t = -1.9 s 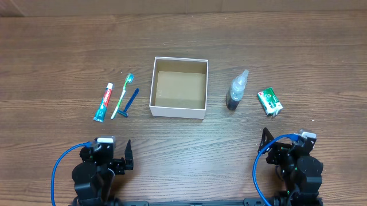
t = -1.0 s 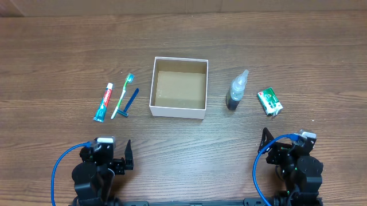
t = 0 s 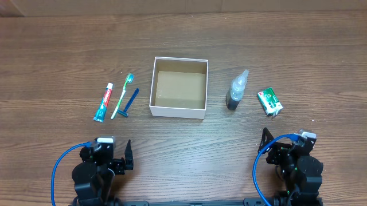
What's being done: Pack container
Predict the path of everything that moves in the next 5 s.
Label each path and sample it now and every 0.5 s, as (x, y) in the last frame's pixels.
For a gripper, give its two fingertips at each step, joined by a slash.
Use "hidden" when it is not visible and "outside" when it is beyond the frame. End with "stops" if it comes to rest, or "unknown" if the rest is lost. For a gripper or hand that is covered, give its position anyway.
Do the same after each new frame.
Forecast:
clear pump bottle with dark liquid: (236, 92) (236, 92) (236, 92) (236, 92) (236, 92) (231, 90) (214, 82) (198, 78) stops
robot's right gripper: (265, 130)/(292, 135) (261, 125)/(288, 128) (271, 99)/(301, 101) (238, 73)/(267, 77) (231, 84)/(251, 88) (233, 89)/(245, 91) (216, 70)/(229, 70) (197, 68)/(208, 68) (192, 71)/(210, 70) (210, 66)/(241, 66) (263, 91)/(290, 98)

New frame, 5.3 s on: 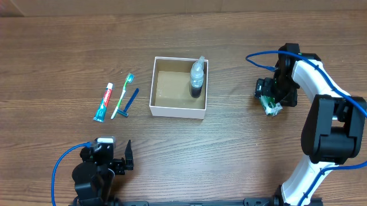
green soap packet: (270, 101) (262, 98) (249, 91) (193, 90) (182, 93) (179, 97) stops
red and teal toothpaste tube: (103, 103) (103, 103) (103, 103) (103, 103) (103, 103) (103, 103) (103, 103) (103, 103) (103, 103) (105, 105) (109, 89)
robot's left gripper: (100, 141)/(129, 141) (100, 141)/(129, 141) (100, 141)/(129, 142) (100, 141)/(129, 141) (100, 141)/(129, 142) (100, 141)/(129, 141) (102, 124)/(132, 127) (83, 85)/(113, 84) (88, 93)/(112, 93) (108, 95)/(113, 96) (108, 85)/(108, 85)
robot's right gripper: (257, 98)/(281, 104) (259, 101)/(275, 105) (241, 88)/(254, 89) (189, 92)/(199, 81) (184, 102)/(198, 85) (242, 78)/(273, 82) (279, 74)/(306, 91) stops

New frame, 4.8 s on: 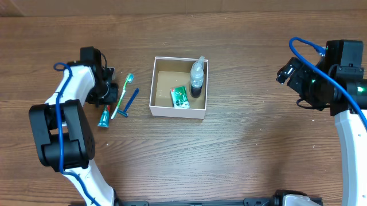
red and teal toothpaste tube: (107, 109) (135, 76) (173, 72) (174, 72) (175, 73) (175, 73) (175, 73) (175, 73) (175, 73) (172, 78) (168, 85)
robot's left gripper: (110, 101)/(110, 101) (144, 51)/(145, 51) (159, 74)/(173, 76) (116, 76)/(131, 75) (167, 40)/(184, 45) (169, 49)/(183, 52) (171, 51)/(181, 54) (172, 53)/(179, 55) (173, 55)/(178, 56) (173, 57)/(176, 57) (161, 68)/(176, 71)

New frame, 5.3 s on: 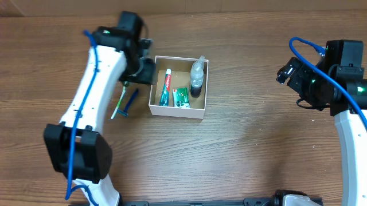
green and white toothbrush: (123, 96) (123, 96) (123, 96) (123, 96) (122, 96) (121, 97) (121, 97) (120, 98) (119, 100) (123, 84) (150, 75)
robot's left gripper: (136, 78)/(153, 80) (100, 98)/(119, 96) (106, 90)/(124, 91) (112, 88)/(127, 90) (118, 92)/(125, 93) (120, 77)/(120, 77) (118, 75)/(131, 77) (117, 93)/(128, 94) (122, 92)/(125, 92) (120, 81)/(121, 81) (161, 65)/(162, 65)

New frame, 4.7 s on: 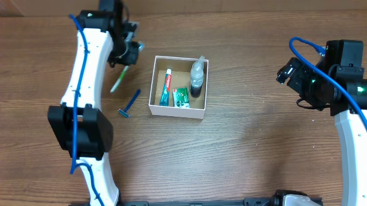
green and white toothbrush: (127, 68) (165, 80) (172, 89) stops
blue disposable razor: (130, 104) (130, 104) (130, 104) (130, 104) (130, 104) (131, 89) (137, 74) (160, 78) (174, 81) stops
robot's left gripper: (132, 61)/(132, 61) (168, 73)/(170, 74) (157, 71)/(169, 74) (117, 92)/(129, 93) (125, 99)/(136, 102) (130, 102)/(131, 102) (149, 62)/(149, 62) (168, 68)/(181, 74) (119, 77)/(153, 88) (69, 133)/(115, 147) (86, 112)/(124, 117)

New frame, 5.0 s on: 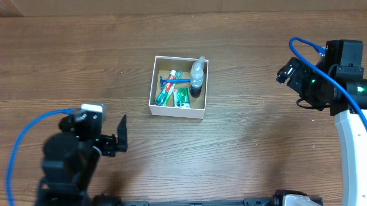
robot's left gripper: (86, 112)/(124, 117) (103, 132)/(133, 135) stops
robot's right gripper: (279, 74)/(306, 91) (279, 74)/(306, 92) (279, 74)/(306, 91) (281, 73)/(307, 91) (279, 112)/(305, 124) (265, 128)/(289, 137) stops

